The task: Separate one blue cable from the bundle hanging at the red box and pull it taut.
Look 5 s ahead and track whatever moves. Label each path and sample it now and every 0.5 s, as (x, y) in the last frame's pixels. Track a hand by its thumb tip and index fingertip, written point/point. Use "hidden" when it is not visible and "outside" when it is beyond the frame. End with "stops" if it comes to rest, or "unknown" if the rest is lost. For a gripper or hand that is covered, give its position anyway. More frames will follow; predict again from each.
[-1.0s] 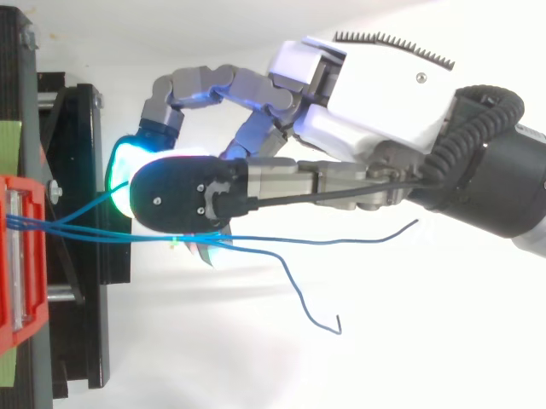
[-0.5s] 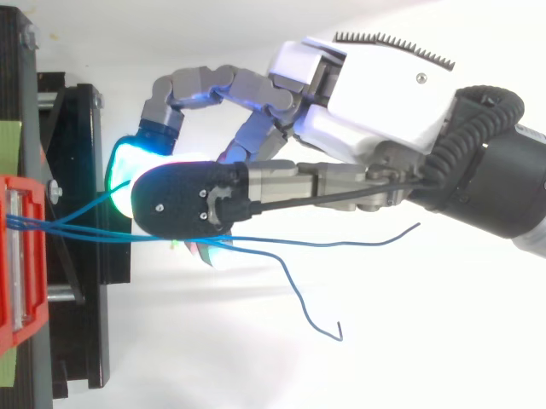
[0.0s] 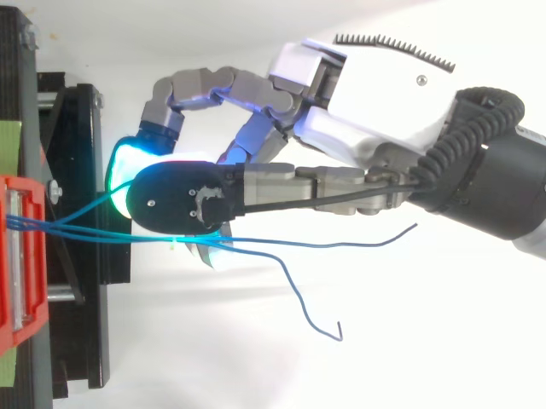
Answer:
blue cable: (189, 181) (190, 182) (191, 181) (193, 164) (198, 133) (191, 150) (189, 172) (189, 178) (189, 181) (188, 185) (186, 188)
blue cable: (214, 239) (214, 240) (214, 238) (212, 217) (209, 180) (212, 191) (205, 201) (200, 206) (197, 210) (184, 213) (169, 217)
blue cable with hooked end: (206, 243) (205, 244) (205, 243) (204, 222) (205, 183) (207, 196) (204, 207) (203, 210) (204, 213) (179, 217) (147, 222)
five-fingered robot hand: (131, 199)/(134, 211) (134, 210)/(139, 214) (137, 214)/(144, 213) (142, 177)/(149, 192) (143, 126)/(154, 151) (131, 160)/(146, 164) (138, 196)/(151, 188) (141, 209)/(155, 197) (143, 215)/(159, 203) (143, 223)/(157, 206) (142, 231)/(153, 210)

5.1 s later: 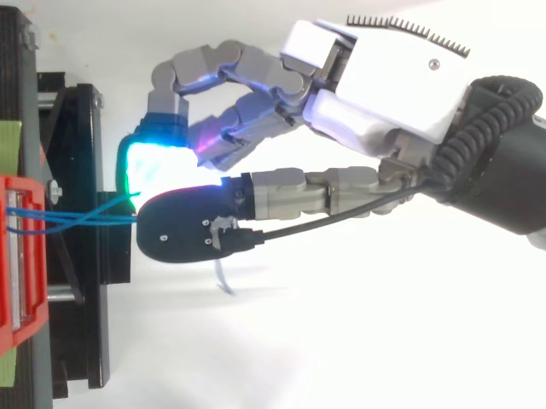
blue cable: (186, 189) (186, 192) (186, 196) stops
blue cable: (166, 217) (156, 212) (155, 210) stops
blue cable with hooked end: (141, 223) (129, 235) (129, 233) (128, 233) stops
five-fingered robot hand: (142, 233)/(153, 210) (148, 233)/(163, 214) (152, 238)/(170, 220) (154, 239)/(174, 221) (171, 235)/(189, 221) (178, 233)/(195, 222) stops

